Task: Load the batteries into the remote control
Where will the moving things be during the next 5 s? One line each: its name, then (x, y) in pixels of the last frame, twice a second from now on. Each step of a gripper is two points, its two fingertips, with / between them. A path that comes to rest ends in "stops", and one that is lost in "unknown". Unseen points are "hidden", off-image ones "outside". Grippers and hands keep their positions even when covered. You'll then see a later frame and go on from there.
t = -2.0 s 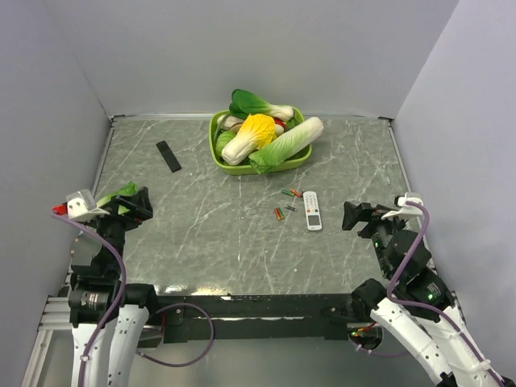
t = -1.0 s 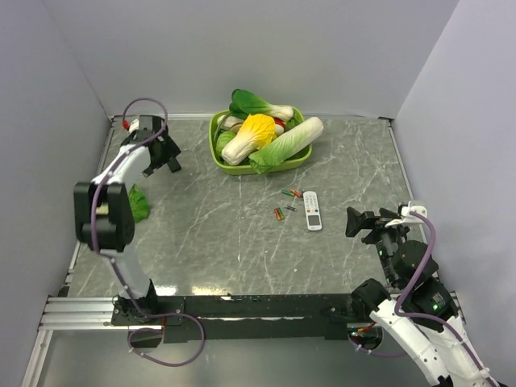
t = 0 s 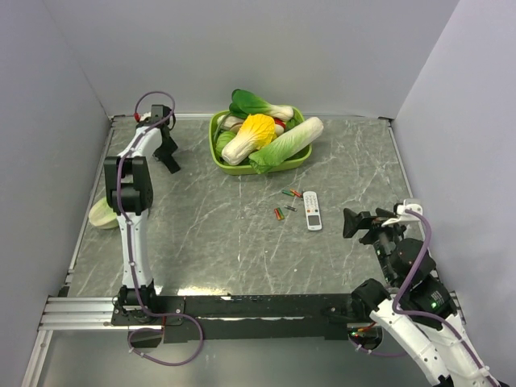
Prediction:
black remote control: (168, 158) (176, 186) (194, 185) (215, 190) (219, 200) (223, 206) (226, 209) (231, 207) (236, 204) stops
black battery cover: (173, 167) (181, 195) (198, 199) (218, 208) (223, 220) (227, 227) (230, 229) (237, 225) (243, 221) stops
robot's left gripper: (161, 161)/(170, 156) (172, 185)/(180, 181) (188, 187)/(195, 181) (213, 188)/(216, 187) (219, 196)/(219, 199) (224, 201)/(224, 205) (225, 200)/(226, 206) (203, 190)/(215, 192) (215, 200)/(231, 195) (228, 199)/(243, 195) (231, 192)/(240, 190)
robot's right gripper: (345, 208)/(375, 207) (319, 214)/(347, 209) (285, 221)/(306, 214) (254, 227)/(265, 219) (235, 230)/(240, 219) (223, 228)/(226, 215) (223, 228)/(224, 224) (237, 228)/(243, 219) (239, 224)/(248, 215) stops

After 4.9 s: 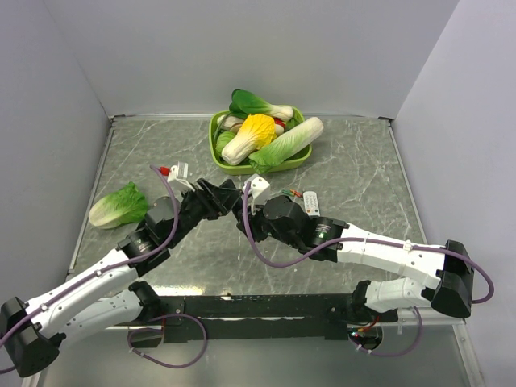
black remote control: (238, 204) (238, 206) (230, 214) (228, 215) (228, 215) (227, 214) (227, 214) (222, 207) (216, 202) (192, 186) (179, 185)
black battery cover: (245, 220) (245, 222) (238, 229) (236, 231) (236, 231) (235, 230) (235, 229) (232, 224) (234, 224) (258, 247) (269, 252)
robot's left gripper: (230, 192)/(240, 190) (237, 194)/(239, 193) (227, 200)/(230, 200) (225, 202)/(228, 201) (226, 202)/(229, 202) (226, 202)/(228, 201) (225, 201)/(227, 200) (217, 191)/(219, 190) (214, 189)/(216, 188) (180, 168)/(182, 167) (172, 172)/(174, 171)
robot's right gripper: (238, 224)/(247, 216) (239, 226)/(249, 217) (235, 230)/(253, 213) (232, 235)/(247, 220) (229, 232)/(241, 220) (230, 229)/(241, 219) (231, 229)/(239, 221) (227, 223)/(235, 215) (225, 222)/(233, 214) (253, 256)/(260, 247) (264, 254)/(272, 247)

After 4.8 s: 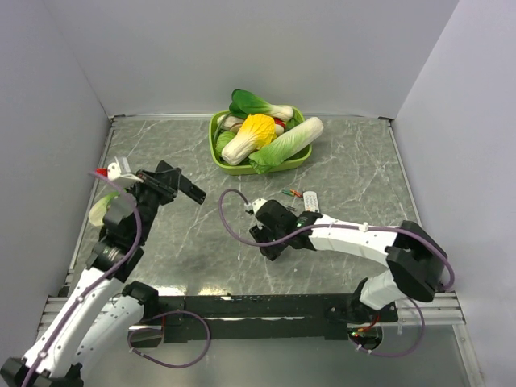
black remote control: (181, 182) (175, 190) (180, 195) (188, 193) (186, 192) (185, 192) (186, 194) (186, 194) (187, 195) (189, 195) (194, 196)
red-orange battery: hidden hidden hidden hidden hidden (277, 214) (277, 214) (277, 214) (276, 214) (276, 218) (261, 207)
robot's left gripper: (175, 170)/(177, 168) (168, 178)/(170, 178) (176, 182)/(178, 182) (187, 178)/(190, 178) (188, 178)/(191, 178) (186, 180)/(189, 180) (187, 181)/(189, 181) (187, 181)/(190, 181) (188, 181)/(190, 182) (190, 181)/(192, 182) (196, 183)/(198, 184)
robot's right gripper: (263, 252)/(271, 245) (262, 251)/(270, 244) (258, 253)/(274, 240) (272, 218)/(296, 209) (278, 212)/(289, 209) (274, 208)/(278, 207) (275, 212)/(278, 211) (275, 215)/(278, 213) (273, 214)/(277, 213) (274, 217)/(275, 217) (261, 206)/(262, 205)

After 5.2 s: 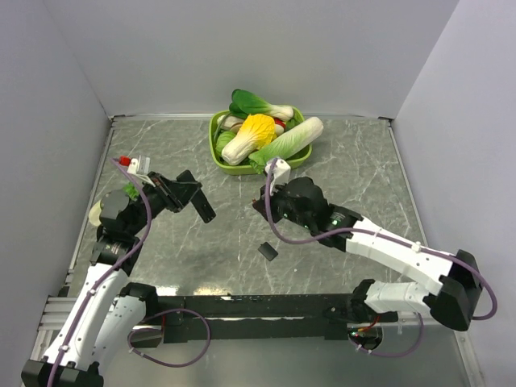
black remote control: (196, 196) (200, 199) (205, 202) stops
red-orange battery: (256, 202) (232, 206) (222, 210) (220, 212) stops
robot's left gripper: (197, 182)/(199, 183) (199, 184)/(201, 185) (205, 187)/(206, 188) stops
robot's right gripper: (254, 203)/(255, 202) (229, 206)/(230, 204) (219, 212)/(221, 210) (217, 214)/(218, 212) (217, 214)/(219, 212) (217, 214)/(218, 212) (216, 215)/(217, 213) (216, 216)/(217, 214) stops

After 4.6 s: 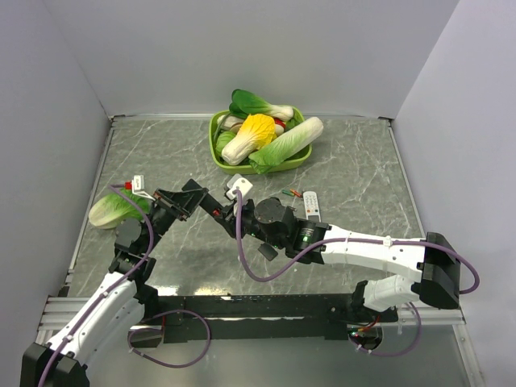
black remote control: (206, 203) (206, 203) (208, 203) (211, 204) (215, 206) (218, 206) (219, 209) (220, 210) (221, 210) (218, 208) (214, 209)
red-orange battery: (218, 214) (219, 214) (220, 214) (222, 217) (225, 220) (227, 222) stops
robot's left gripper: (205, 189)/(206, 188) (206, 189)/(206, 188) (206, 189)/(207, 188) (208, 190)/(209, 190) (216, 192)/(216, 191) (219, 191)/(220, 191) (222, 195)/(222, 195) (223, 195)/(224, 195) (224, 195)/(225, 195) (221, 193)/(221, 193) (213, 193)/(214, 193)
robot's right gripper: (215, 217)/(219, 212) (212, 220)/(220, 211) (211, 228)/(225, 211) (219, 223)/(235, 199) (236, 217)/(248, 188) (232, 234)/(233, 206) (227, 228)/(226, 216) (223, 228)/(222, 218) (223, 225)/(222, 220) (219, 221)/(219, 220) (219, 221)/(219, 219)

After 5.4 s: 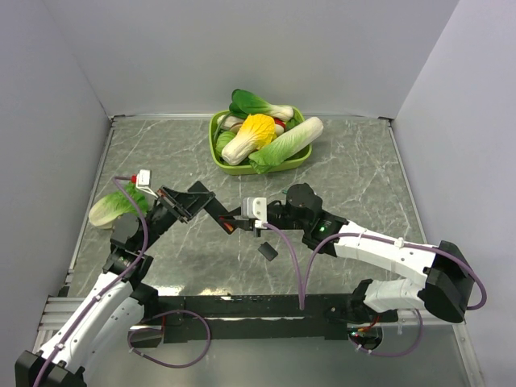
black remote control: (212, 207) (210, 206) (208, 202) (205, 203) (201, 203) (200, 202) (199, 202) (200, 203) (203, 207) (207, 212) (207, 213)
red-orange battery: (226, 223) (224, 221) (221, 216) (218, 216) (214, 215) hidden hidden hidden (216, 221) (218, 227) (218, 229)
robot's left gripper: (212, 192)/(212, 192) (210, 191)/(211, 190) (205, 188)/(206, 188) (201, 190)/(202, 189) (197, 191)/(198, 190) (196, 191)/(197, 189) (195, 189)/(196, 188) (195, 190)/(196, 189) (200, 194)/(202, 193) (206, 199)/(207, 198) (207, 200)/(209, 200)
robot's right gripper: (220, 219)/(220, 216) (219, 221)/(219, 214) (233, 236)/(236, 211) (234, 230)/(243, 203) (214, 235)/(224, 211) (205, 218)/(211, 206) (206, 213)/(209, 209) (202, 231)/(212, 209) (250, 203)/(267, 183) (292, 194)/(302, 189) (295, 194)/(299, 192)

